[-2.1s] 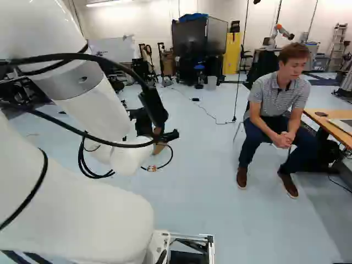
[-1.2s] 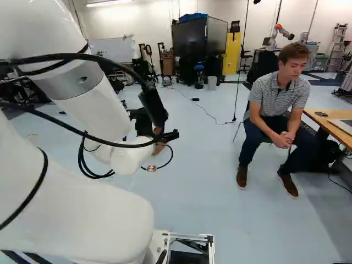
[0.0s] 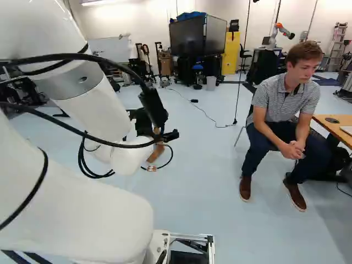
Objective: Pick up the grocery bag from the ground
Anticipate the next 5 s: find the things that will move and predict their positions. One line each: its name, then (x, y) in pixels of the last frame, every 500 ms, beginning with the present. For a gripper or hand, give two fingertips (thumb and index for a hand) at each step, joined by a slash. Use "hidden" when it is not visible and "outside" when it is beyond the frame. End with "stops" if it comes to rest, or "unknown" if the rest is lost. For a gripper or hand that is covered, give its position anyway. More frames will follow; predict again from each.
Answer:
brown paper grocery bag: (152, 147) (149, 155) (146, 162) (154, 167) (162, 174) (165, 184) stops
black robot gripper: (153, 127)/(168, 126) (153, 127)/(168, 126) (153, 127)/(168, 126) (153, 127)/(168, 126) (153, 127)/(168, 126) (153, 127)/(168, 126) (150, 123)/(171, 124) (147, 119)/(173, 121) (146, 117)/(173, 120) (146, 117)/(171, 120) (146, 120)/(170, 123)
human hand on the left: (298, 147)/(302, 157) (310, 160)/(315, 171) (328, 174)/(333, 188) outside outside outside outside outside outside outside outside
human hand on the right: (291, 142)/(294, 152) (303, 154)/(306, 164) (320, 168)/(323, 180) outside outside outside outside outside outside outside outside

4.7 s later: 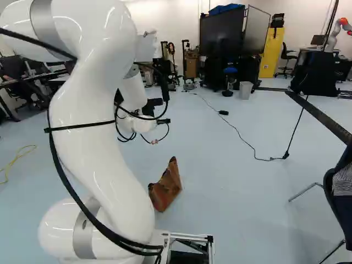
black robot gripper: (146, 118)/(170, 120) (146, 122)/(170, 124) (148, 129)/(170, 130) (150, 140)/(171, 140) (152, 152)/(171, 152) (153, 161)/(172, 161) (153, 164)/(172, 163) (154, 168)/(172, 166) (155, 171)/(172, 169) (156, 175)/(172, 172) (157, 178)/(172, 175)

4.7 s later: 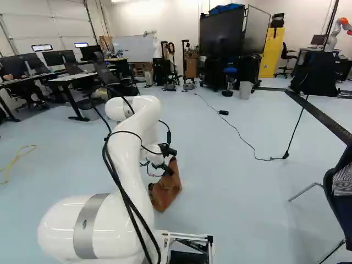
brown paper grocery bag: (166, 186) (166, 186) (166, 186) (166, 186) (166, 186) (166, 186) (165, 184) (164, 181) (163, 178) (163, 175) (162, 172)
black robot gripper: (156, 176)/(172, 173) (157, 179)/(173, 177) (158, 183)/(173, 180) (161, 184)/(171, 182) (165, 184)/(169, 183) (166, 183)/(168, 182) (166, 180)/(168, 179) (165, 177)/(167, 176) (164, 174)/(167, 173) (164, 170)/(166, 170) (163, 168)/(166, 167)

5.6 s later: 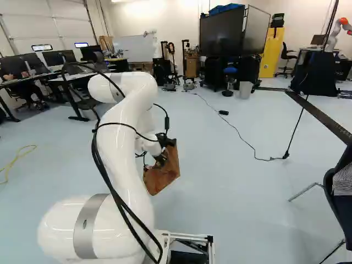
brown paper grocery bag: (162, 168) (161, 166) (159, 164) (158, 163) (158, 161) (158, 159) (159, 154) (160, 147) (163, 140) (166, 132) (168, 129)
black robot gripper: (162, 164)/(164, 164) (161, 162)/(163, 161) (160, 160)/(162, 159) (160, 158)/(162, 158) (159, 157)/(161, 156) (159, 155)/(161, 154) (160, 150)/(162, 150) (161, 145)/(163, 145) (162, 140)/(164, 140) (162, 135)/(164, 135) (163, 133)/(165, 132)

